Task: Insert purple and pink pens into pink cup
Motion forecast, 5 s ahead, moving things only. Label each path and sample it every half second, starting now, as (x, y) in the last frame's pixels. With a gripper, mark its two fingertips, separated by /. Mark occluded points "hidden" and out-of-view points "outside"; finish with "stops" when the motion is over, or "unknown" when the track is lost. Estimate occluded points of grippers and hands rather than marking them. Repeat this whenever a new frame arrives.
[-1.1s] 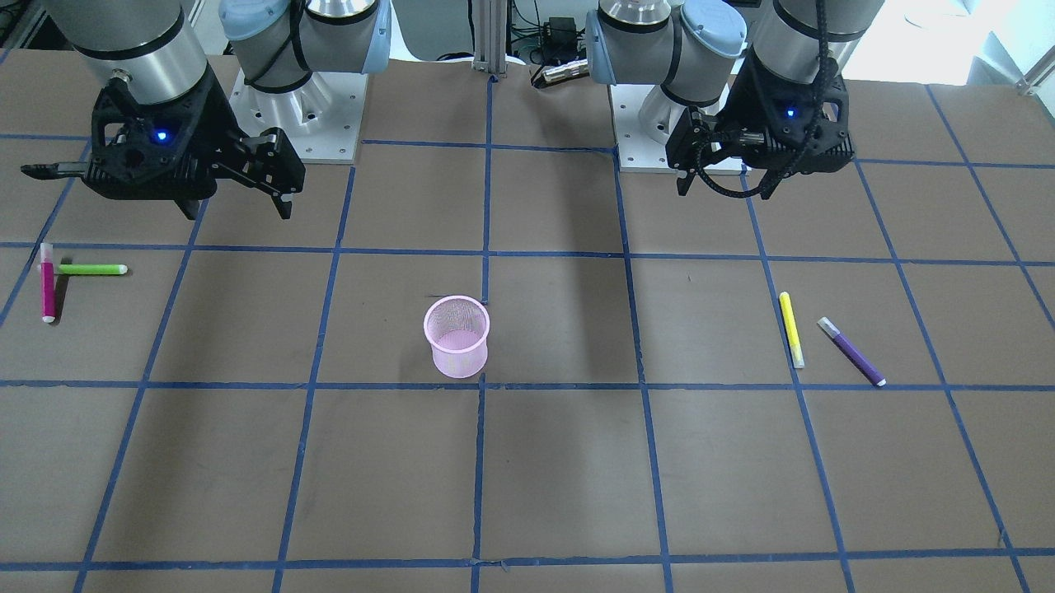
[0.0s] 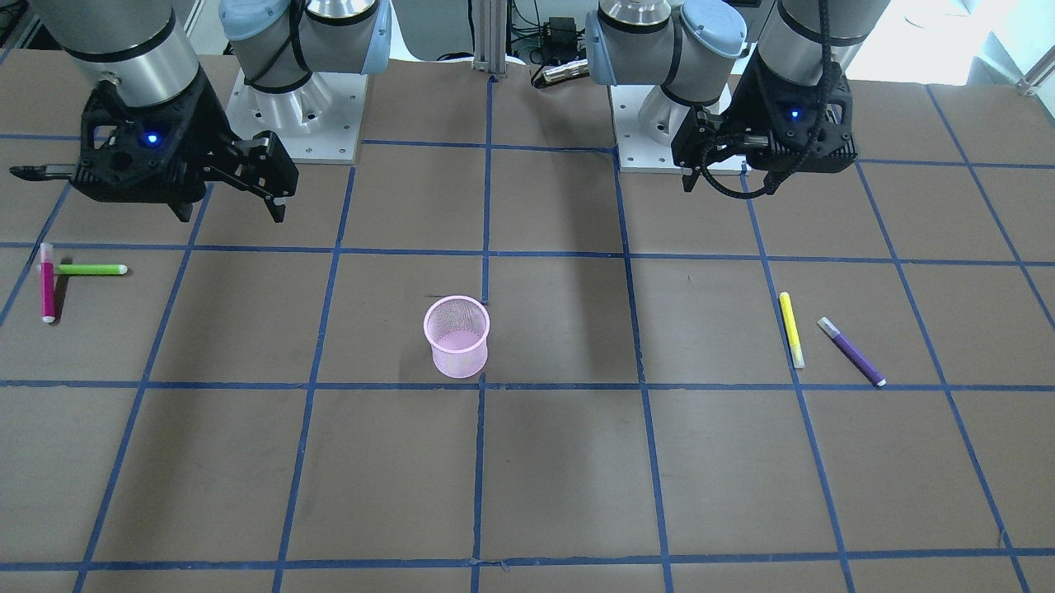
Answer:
pink pen: (48, 283) (48, 283) (48, 283) (48, 283) (48, 283) (40, 290) (30, 298) (120, 330) (308, 348) (433, 335) (441, 332)
purple pen: (852, 352) (852, 352) (852, 352) (852, 352) (852, 352) (852, 352) (852, 352) (852, 352) (853, 352) (859, 350) (879, 348)
robot's left gripper: (762, 192)/(688, 189) (763, 194)/(689, 191) (811, 209)/(740, 212) (916, 256)/(853, 268) (940, 305)/(889, 323) (927, 334)/(884, 354) (917, 352)/(880, 377) (899, 358)/(868, 385) (885, 367)/(864, 385) (882, 374)/(876, 379) (913, 376)/(906, 382)
robot's right gripper: (251, 220)/(167, 214) (142, 260)/(66, 253) (27, 281)/outside (42, 293)/outside (69, 293)/(13, 307) (62, 296)/(36, 303) (33, 310)/(21, 313) (110, 348)/(96, 351) (330, 373)/(315, 377) (444, 348)/(431, 351) (450, 347)/(437, 350)

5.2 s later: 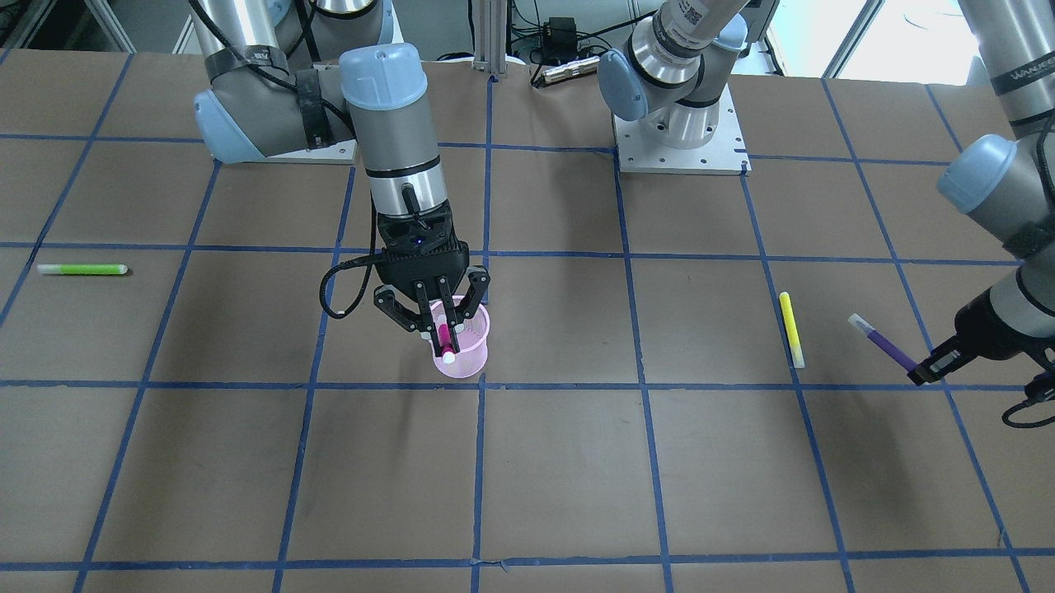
purple pen: (887, 348) (863, 339) (758, 324) (611, 307) (534, 298) (504, 309) (489, 319) (476, 325) (470, 331) stops
robot's left gripper: (920, 376)/(912, 381) (913, 369)/(904, 374) (804, 353)/(794, 360) (647, 326)/(638, 334) (558, 303)/(550, 311) (538, 315)/(530, 324) (519, 328)/(511, 336) (500, 330)/(490, 339) (497, 305)/(459, 334) (561, 308)/(495, 332) (692, 298)/(617, 301)
robot's right gripper: (452, 351)/(440, 353) (457, 356)/(438, 358) (401, 372)/(325, 384) (270, 330)/(177, 348) (264, 271)/(176, 288) (277, 255)/(191, 268) (282, 255)/(197, 268) (281, 254)/(197, 267) (276, 256)/(190, 268) stops

